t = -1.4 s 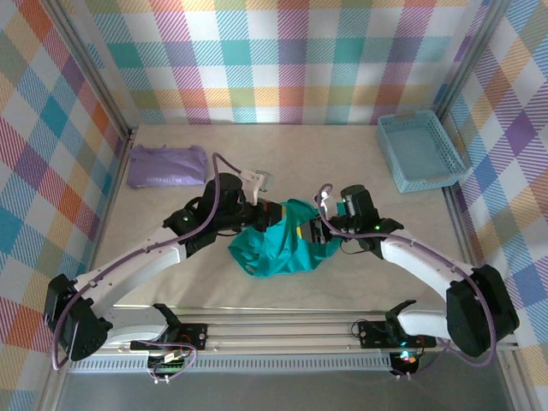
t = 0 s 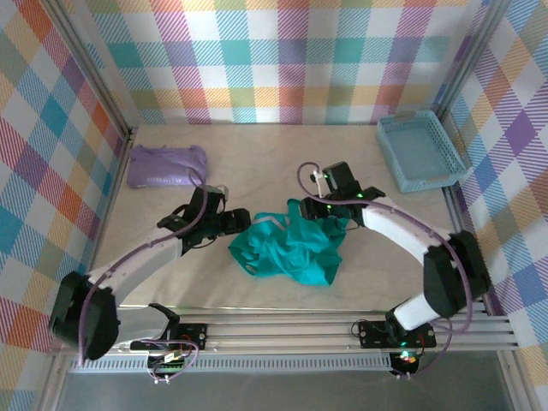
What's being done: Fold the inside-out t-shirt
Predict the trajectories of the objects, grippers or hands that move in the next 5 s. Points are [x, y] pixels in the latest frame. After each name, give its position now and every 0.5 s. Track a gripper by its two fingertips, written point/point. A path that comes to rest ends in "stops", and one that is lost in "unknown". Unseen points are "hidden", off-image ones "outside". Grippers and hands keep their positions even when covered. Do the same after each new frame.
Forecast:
teal t-shirt: [291, 242] [292, 226] [293, 209] [294, 199] [298, 218] [296, 220] [288, 210] [296, 229] [298, 238] [294, 236] [289, 234]
robot's left gripper: [226, 222]/[247, 219] [241, 236]/[250, 234] [240, 173]/[240, 173] [230, 216]/[230, 216] [242, 243]/[242, 243] [238, 239]/[239, 239] [210, 199]/[210, 199] [244, 252]/[244, 252] [226, 228]/[248, 228] [248, 225]/[252, 225] [256, 191]/[256, 191]
robot's right gripper: [304, 208]/[321, 204] [293, 205]/[305, 200] [338, 130]/[338, 130] [366, 208]/[376, 209] [291, 209]/[306, 204] [290, 196]/[290, 196] [353, 158]/[353, 158] [330, 235]/[339, 234] [268, 229]/[283, 225] [283, 230]/[283, 230] [280, 232]/[289, 227]

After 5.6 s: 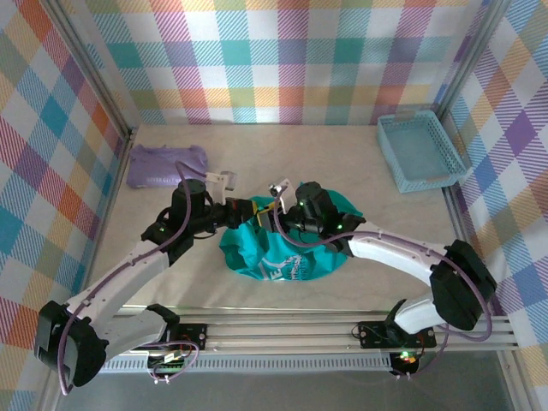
robot's left gripper: [256, 205]/[257, 205] [242, 203]/[249, 203] [231, 211]/[245, 212] [260, 232]/[268, 234] [260, 229]/[270, 227] [257, 220]/[268, 219] [269, 219]/[282, 221] [284, 223]/[284, 223] [272, 221]/[272, 221] stops
robot's right gripper: [259, 214]/[265, 209] [278, 212]/[278, 212] [277, 215]/[277, 215] [278, 212]/[278, 212] [279, 212]/[279, 212] [278, 218]/[278, 218] [280, 218]/[280, 218] [293, 211]/[293, 211] [299, 209]/[306, 206] [290, 234]/[296, 225] [280, 241]/[286, 234]

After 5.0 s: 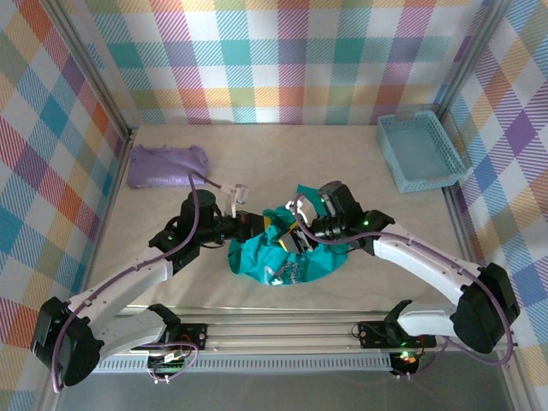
robot's left gripper: [269, 220]/[269, 220] [263, 213]/[263, 213] [263, 211]/[263, 211] [264, 217]/[264, 217] [241, 212]/[251, 214] [235, 223]/[250, 225] [258, 220]/[260, 221] [241, 215]/[241, 215] [236, 222]/[251, 226] [261, 219]/[272, 225] [270, 219]/[270, 219]
robot's right gripper: [280, 242]/[286, 234] [285, 232]/[285, 232] [279, 253]/[282, 245] [275, 225]/[284, 215] [276, 220]/[276, 220] [275, 215]/[275, 215] [275, 215]/[275, 215] [292, 203]/[292, 203] [286, 207]/[286, 207] [285, 208]/[285, 208] [287, 213]/[287, 213]

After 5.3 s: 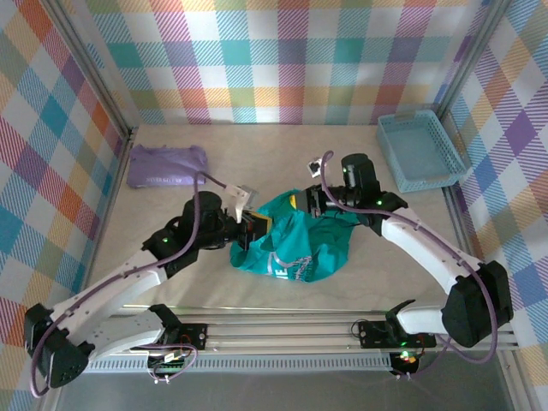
robot's left gripper: [270, 221]/[270, 221] [269, 217]/[269, 217] [268, 216]/[268, 216] [268, 216]/[268, 216] [264, 212]/[264, 212] [254, 220]/[263, 222] [247, 231]/[262, 235] [256, 235]/[268, 228] [269, 237]/[276, 229] [278, 234]/[280, 231] [257, 218]/[257, 218]
robot's right gripper: [291, 199]/[291, 199] [298, 214]/[307, 209] [278, 240]/[285, 232] [272, 233]/[280, 225] [285, 221]/[285, 221] [293, 220]/[293, 220] [296, 216]/[296, 216] [299, 221]/[299, 221] [298, 217]/[298, 217] [298, 215]/[298, 215] [296, 221]/[299, 219]

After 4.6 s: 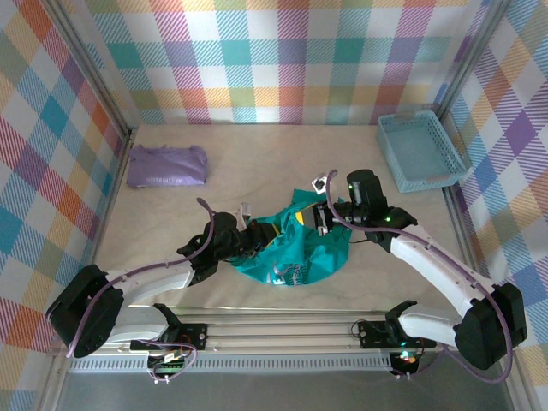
teal t-shirt: [295, 240] [291, 239] [286, 237] [286, 236] [285, 231] [283, 227] [283, 223] [283, 223] [281, 222] [273, 219] [273, 217]
robot's left gripper: [279, 233]/[280, 232] [235, 207]/[235, 207] [220, 217]/[220, 217] [221, 217]/[221, 217] [209, 201]/[209, 201] [185, 174]/[185, 174] [200, 207]/[200, 207] [200, 206]/[200, 206] [201, 206]/[201, 206] [191, 204]/[191, 204] [191, 204]/[192, 204]
robot's right gripper: [298, 215]/[298, 215] [291, 231]/[296, 226] [318, 219]/[333, 214] [326, 219]/[337, 213] [335, 188]/[335, 188] [363, 171]/[363, 171] [345, 225]/[348, 227] [342, 240]/[358, 245] [343, 248]/[354, 251] [322, 201]/[322, 201] [321, 200]/[329, 199]

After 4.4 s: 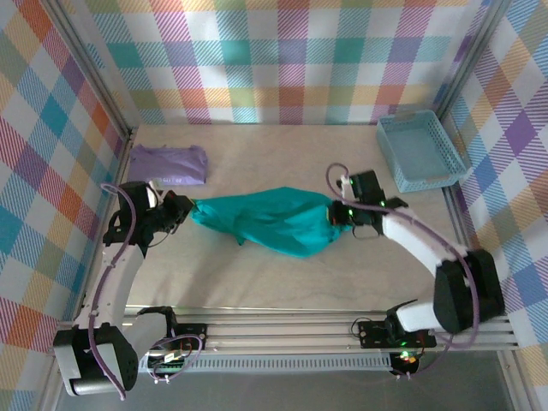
teal t-shirt: [273, 219] [273, 218] [273, 216] [275, 206] [280, 182] [275, 181] [271, 159] [264, 127] [248, 193] [266, 197] [250, 203]
robot's left gripper: [192, 204]/[193, 204] [191, 204]/[192, 204] [192, 204]/[192, 204] [192, 201]/[192, 201] [150, 144]/[150, 143] [158, 141]/[158, 141] [135, 42]/[135, 42] [134, 103]/[134, 103] [70, 85]/[70, 85] [181, 123]/[183, 121] [189, 157]/[206, 145]
robot's right gripper: [331, 214]/[331, 214] [320, 197]/[326, 196] [324, 203]/[332, 201] [334, 190]/[334, 190] [389, 128]/[389, 128] [388, 132]/[388, 132] [397, 58]/[397, 58] [392, 100]/[392, 100] [418, 111]/[418, 111] [358, 118]/[361, 119] [331, 159]/[343, 160]

